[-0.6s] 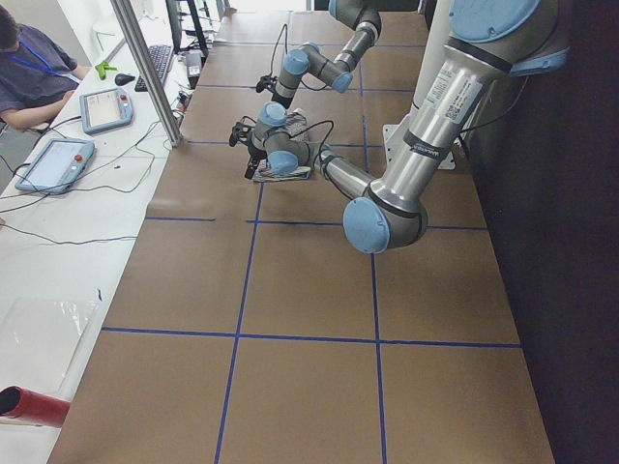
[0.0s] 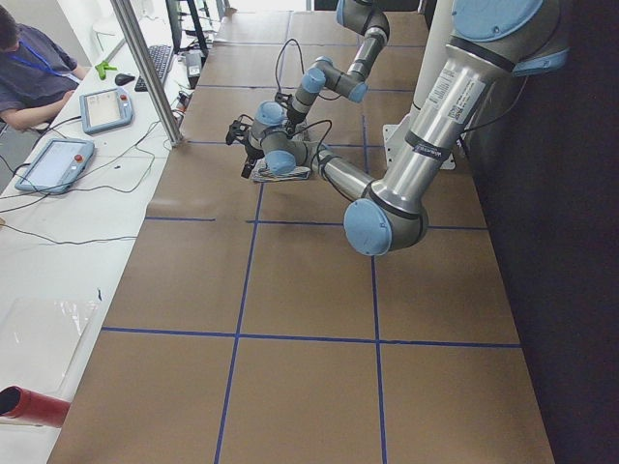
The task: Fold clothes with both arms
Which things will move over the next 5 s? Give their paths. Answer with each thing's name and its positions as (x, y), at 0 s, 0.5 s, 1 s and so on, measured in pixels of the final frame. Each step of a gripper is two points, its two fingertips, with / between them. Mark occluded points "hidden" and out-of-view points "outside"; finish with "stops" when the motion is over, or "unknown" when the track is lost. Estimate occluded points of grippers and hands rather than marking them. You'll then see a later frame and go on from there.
robot's left gripper: (245, 177)/(254, 158) (245, 175)/(254, 156) (246, 174)/(255, 156) (250, 174)/(257, 155) (264, 169)/(269, 152) (266, 175)/(271, 158) (260, 181)/(265, 166) (242, 190)/(248, 175) (230, 188)/(238, 173) (224, 180)/(237, 164) (208, 206)/(231, 192)
robot's right gripper: (284, 144)/(287, 129) (271, 139)/(275, 124) (247, 130)/(253, 116) (232, 113)/(239, 101) (234, 110)/(241, 98) (235, 110)/(242, 98) (235, 110)/(242, 98) (236, 110)/(243, 98) (239, 107)/(245, 95) (248, 75)/(250, 64) (268, 31)/(265, 22)

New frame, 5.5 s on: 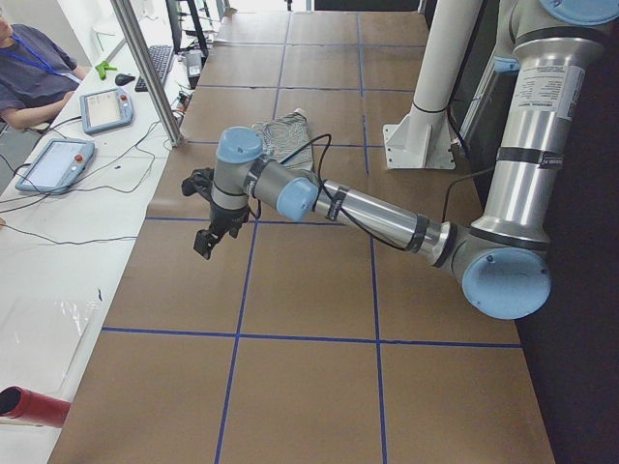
robot's left gripper: (211, 272)/(236, 251) (241, 322)/(258, 289) (261, 328)/(273, 294) (265, 331)/(276, 296) (263, 334)/(275, 300) (263, 335)/(275, 301) (263, 335)/(275, 301) stops
robot's right gripper: (298, 12)/(295, 4) (309, 5)/outside (314, 4)/outside stops

